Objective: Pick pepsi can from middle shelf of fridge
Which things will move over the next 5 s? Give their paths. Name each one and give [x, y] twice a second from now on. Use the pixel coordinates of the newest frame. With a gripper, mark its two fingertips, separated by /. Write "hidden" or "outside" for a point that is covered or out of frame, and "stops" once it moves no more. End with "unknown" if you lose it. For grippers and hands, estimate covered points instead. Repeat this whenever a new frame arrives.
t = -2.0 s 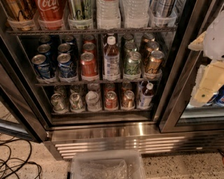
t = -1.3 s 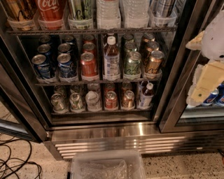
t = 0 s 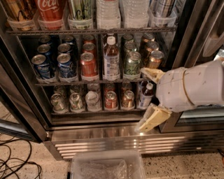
robot gripper: [141, 70]/[137, 131] [133, 73]/[128, 134] [127, 77]/[117, 138] [122, 80]/[105, 138] [117, 77]/[91, 129] [111, 76]/[79, 124] [103, 77]/[73, 126] [103, 78]/[73, 126] [92, 83]/[58, 134] [72, 94]/[35, 147] [50, 108]/[9, 164]

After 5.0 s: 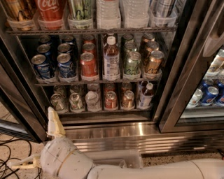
robot gripper: [50, 108]/[9, 164] [44, 110]/[0, 162] [47, 106]/[1, 149] [67, 99]/[21, 127] [77, 97]/[33, 119] [78, 95]/[33, 115] [72, 89]/[28, 107] [73, 84]/[34, 94] [79, 79]/[42, 83] [79, 73]/[50, 76] [75, 75]/[57, 76]

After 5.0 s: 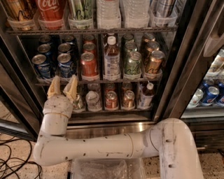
blue Pepsi can: [67, 66] [67, 66] [67, 66] [67, 66] [67, 66] [67, 66] [67, 66] [67, 66] [67, 66] [64, 65] [58, 65]
robot gripper: [75, 75]/[57, 76] [74, 79]/[55, 80] [76, 77]/[55, 78] [77, 73]/[57, 75] [77, 69]/[57, 71] [77, 66]/[57, 68] [78, 64]/[57, 66] [78, 63]/[57, 66] [77, 63]/[57, 66] [74, 62]/[54, 66] [69, 58]/[48, 66]

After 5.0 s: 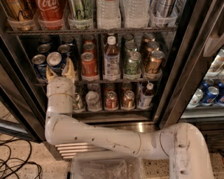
blue Pepsi can: [58, 65] [52, 63] [50, 73] [54, 92] [54, 108] [67, 105] [72, 106] [78, 103] [95, 94] [109, 79] [111, 75]
blue Pepsi can: [67, 58] [66, 63] [66, 66] stops
blue Pepsi can: [70, 48] [69, 53] [69, 56] stops
robot gripper: [69, 58]/[48, 66] [65, 57]/[41, 66] [64, 66]/[40, 77] [68, 85]/[43, 97] [67, 98]/[43, 114] [80, 94]/[56, 111] [85, 94]/[64, 114] [90, 92]/[69, 110] [105, 84]/[83, 99] [119, 71]/[97, 86] [120, 66]/[99, 81]

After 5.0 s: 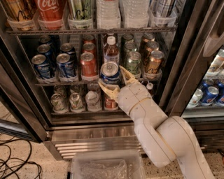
blue Pepsi can: [111, 75] [118, 67] [132, 56] [137, 52] [132, 57] [123, 68] [113, 85] [104, 96] [95, 107] [90, 113] [94, 111]
robot gripper: [120, 66]/[99, 81] [128, 59]/[106, 75] [141, 49]/[119, 64] [145, 46]/[124, 59] [139, 49]/[119, 66] [130, 57]/[110, 80] [119, 71]/[99, 101] [109, 79]/[88, 114] [99, 87]/[77, 128] [94, 91]/[71, 136] [99, 88]/[75, 134]

